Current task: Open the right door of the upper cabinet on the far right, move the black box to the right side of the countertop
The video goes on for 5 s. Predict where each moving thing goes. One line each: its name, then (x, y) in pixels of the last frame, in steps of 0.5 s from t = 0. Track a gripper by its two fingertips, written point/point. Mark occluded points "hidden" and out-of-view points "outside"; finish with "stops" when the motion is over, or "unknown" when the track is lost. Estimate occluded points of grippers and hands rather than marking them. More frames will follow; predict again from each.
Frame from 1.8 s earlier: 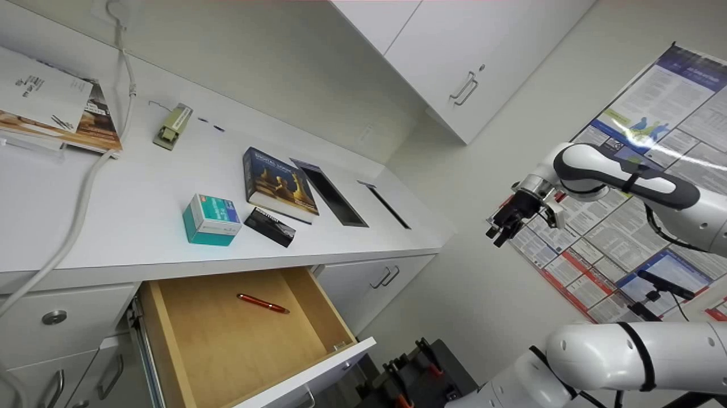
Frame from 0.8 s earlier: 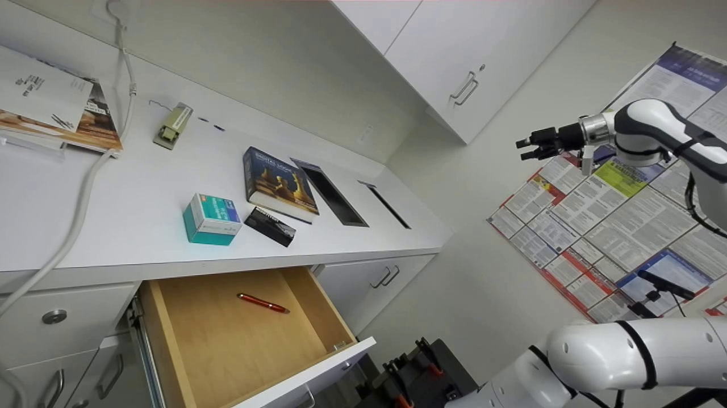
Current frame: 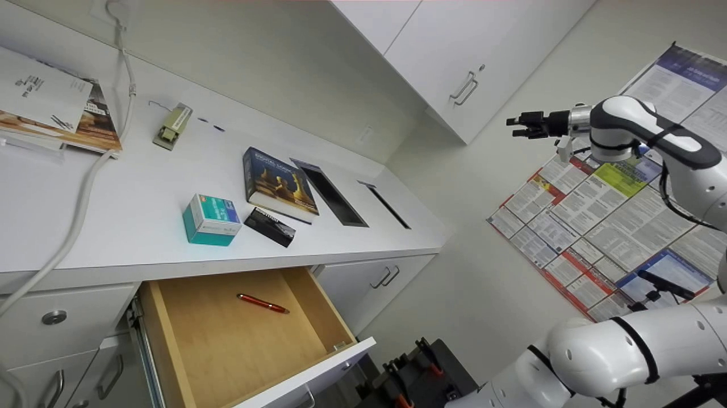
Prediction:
gripper: (514, 133)/(508, 123) (509, 108)/(503, 99) (507, 104)/(501, 95) (497, 101)/(492, 91) (489, 100)/(484, 90) (483, 98)/(476, 89) (477, 95)/(470, 85) (471, 91)/(465, 84) (470, 90)/(468, 88) (471, 92)/(471, 91) (480, 99)/(480, 97)

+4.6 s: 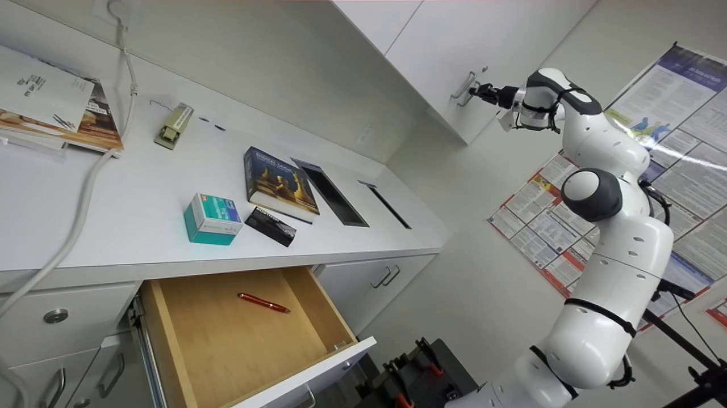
white cabinet door: (520, 56) (528, 58) (544, 62) (560, 68) stops
gripper: (472, 92)/(472, 91) (483, 101)/(483, 100) (504, 117)/(504, 116) (531, 138)/(531, 138) (542, 138)/(540, 134) (571, 144)/(567, 140) (586, 132)/(581, 131) (550, 113)/(550, 115) (530, 115)/(532, 118) (514, 115)/(523, 121) (490, 143)/(512, 158)

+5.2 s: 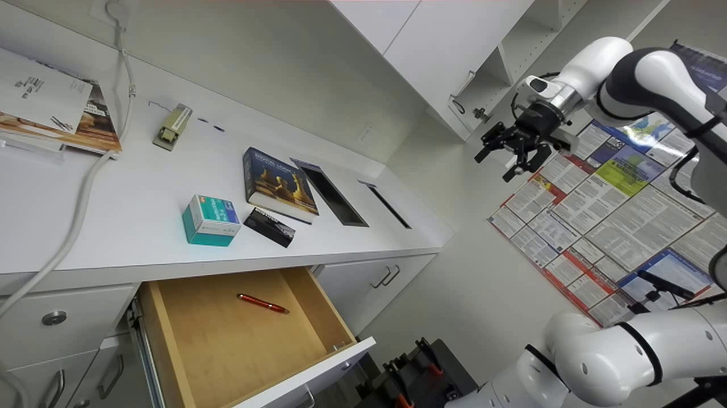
gripper: (476, 161)/(502, 179) (474, 165)/(501, 184) (446, 199)/(475, 221) (399, 219)/(414, 246) (358, 216)/(365, 243) (327, 213)/(330, 238) (323, 213)/(325, 238) (301, 206)/(297, 227) (285, 208)/(278, 228) (272, 219)/(268, 234) (269, 220)/(266, 231)

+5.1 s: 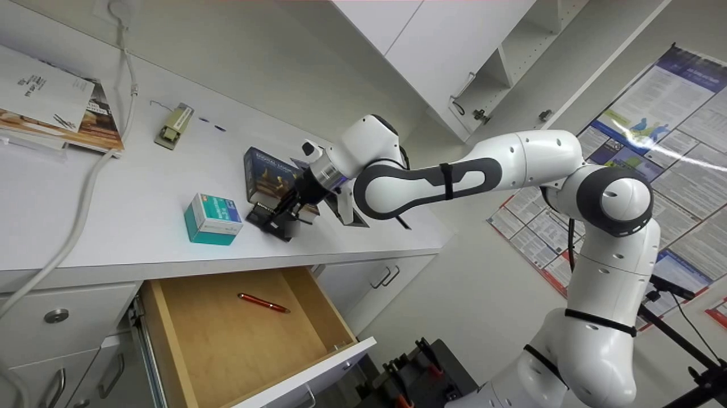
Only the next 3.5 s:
black box: (271, 222) (306, 203) (357, 192) (371, 195) (378, 193) (391, 198) (388, 209) (381, 215)
gripper: (270, 218)/(267, 228) (306, 198)/(301, 206) (358, 190)/(351, 194) (369, 195)/(362, 198) (379, 190)/(371, 190) (394, 198)/(385, 195) (390, 209)/(382, 205) (394, 207)/(379, 198)

